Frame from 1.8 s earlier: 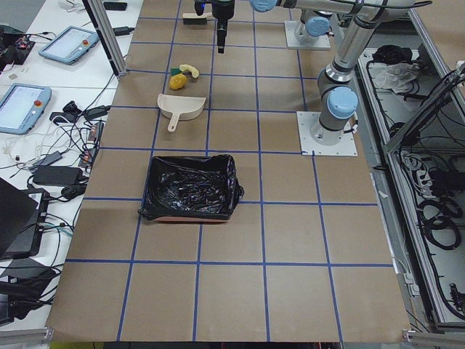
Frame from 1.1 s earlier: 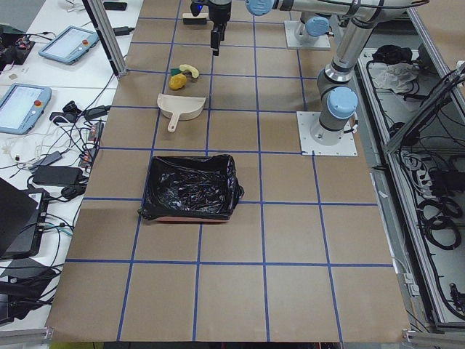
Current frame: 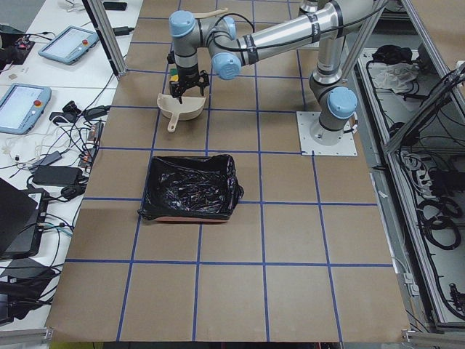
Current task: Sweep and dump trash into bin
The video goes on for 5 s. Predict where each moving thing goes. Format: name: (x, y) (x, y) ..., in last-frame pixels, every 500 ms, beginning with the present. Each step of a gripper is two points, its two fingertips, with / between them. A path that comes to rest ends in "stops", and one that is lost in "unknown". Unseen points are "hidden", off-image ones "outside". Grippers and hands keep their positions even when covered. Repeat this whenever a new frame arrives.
hand brush with black bristles: (201, 17) (201, 17) (201, 17) (201, 17) (201, 17) (200, 17) (199, 17) (198, 16) (196, 22) (193, 35) (192, 43)
robot's left gripper: (182, 103)/(201, 96) (171, 118)/(191, 114) (168, 122)/(188, 120) (164, 118)/(184, 118) (163, 119)/(183, 119) (164, 124)/(183, 123) (166, 125)/(184, 125) (171, 126)/(179, 126) stops
robot's right gripper: outside (218, 3)/outside (218, 10)/(217, 2) (219, 15)/(218, 7) (218, 17)/(218, 10) (218, 17)/(217, 12) (218, 16)/(218, 14) (218, 14)/(217, 12) (213, 21)/(213, 18) (212, 35)/(212, 32) (210, 45)/(211, 42)

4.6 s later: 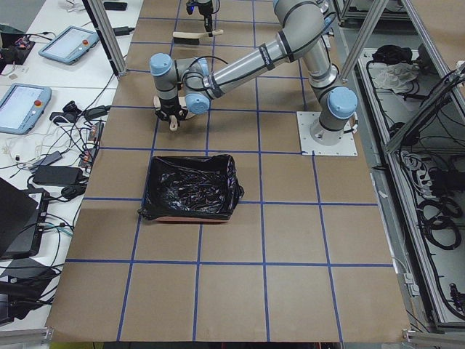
hand brush with black bristles: (193, 37) (192, 44) (190, 51) (190, 57) hidden hidden hidden hidden (190, 92) hidden hidden
robot's right gripper: (211, 37)/(212, 35) (211, 46)/(211, 44) (210, 55)/(211, 52) (209, 61)/(210, 58) (207, 71)/(208, 68) (203, 79)/(205, 77) (203, 88)/(205, 86) (205, 94)/(207, 91) (208, 100)/(211, 98) (211, 98)/(214, 96) (212, 91)/(215, 89)

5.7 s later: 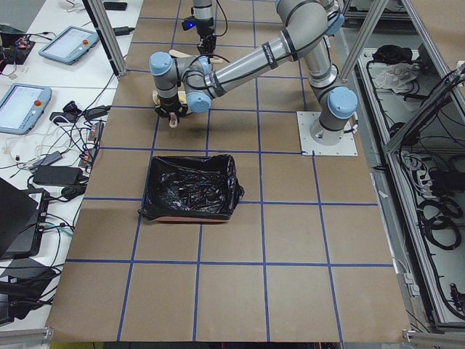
beige dustpan: (177, 103) (175, 101) (182, 119) (191, 140) (199, 160) (206, 177) (210, 187) (206, 189) (202, 190) (199, 190) (199, 187)
hand brush with black bristles: (191, 60) (193, 30) (197, 19) (201, 11) (201, 11) (200, 13) stops
orange-yellow toy potato: hidden hidden hidden hidden hidden (190, 172) (192, 179) (192, 178) (190, 174) (198, 174) (215, 177)
pale yellow curved food piece: (183, 100) (182, 100) (190, 119) (198, 140) (205, 160) (210, 176) (214, 189) (210, 191) (206, 191) (210, 188) (222, 182)
robot's left gripper: (171, 122)/(179, 121) (170, 124)/(177, 124) (170, 135)/(178, 135) (176, 166)/(185, 167) (180, 189)/(190, 191) (175, 200)/(184, 203) (173, 203)/(181, 209) (166, 203)/(174, 208) (160, 199)/(167, 205) (157, 196)/(164, 202) (157, 194)/(164, 200)
robot's right gripper: (209, 66)/(211, 64) (211, 33)/(213, 31) (218, 8)/(219, 6) (221, 5)/(221, 3) (218, 12)/(218, 10) (217, 13)/(217, 11) (217, 13)/(217, 11) (217, 15)/(217, 12) (217, 16)/(218, 14) (215, 16)/(216, 11) (211, 7)/outside

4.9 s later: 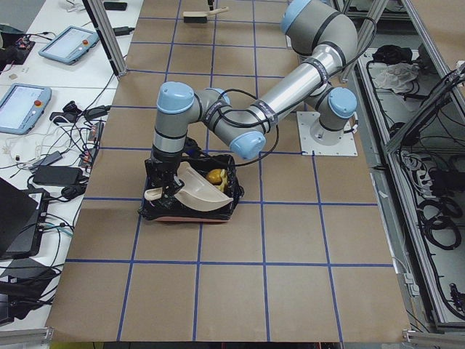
beige dustpan: (198, 190) (200, 178) (202, 166) (195, 138) (187, 108) (180, 97) (177, 102) (177, 105) (180, 106) stops
robot's left gripper: (157, 195)/(164, 201) (156, 192)/(163, 198) (163, 180)/(171, 185) (165, 150)/(174, 154) (167, 126)/(175, 128) (167, 115)/(174, 116) (166, 120)/(173, 120) (169, 122)/(176, 122) (172, 122)/(179, 121) (173, 121)/(182, 121) (161, 109)/(181, 108)
robot's right gripper: (212, 11)/(212, 3) outside outside outside outside outside outside (226, 1)/outside (226, 0)/outside stops

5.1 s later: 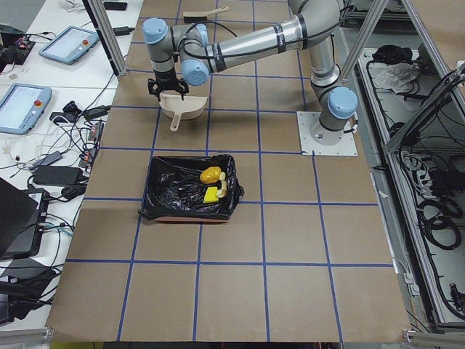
robot's left gripper: (161, 102)/(182, 101) (169, 81)/(191, 76) (179, 72)/(197, 61) (188, 66)/(199, 52) (199, 62)/(204, 47) (207, 62)/(210, 47) (205, 63)/(208, 48) stops

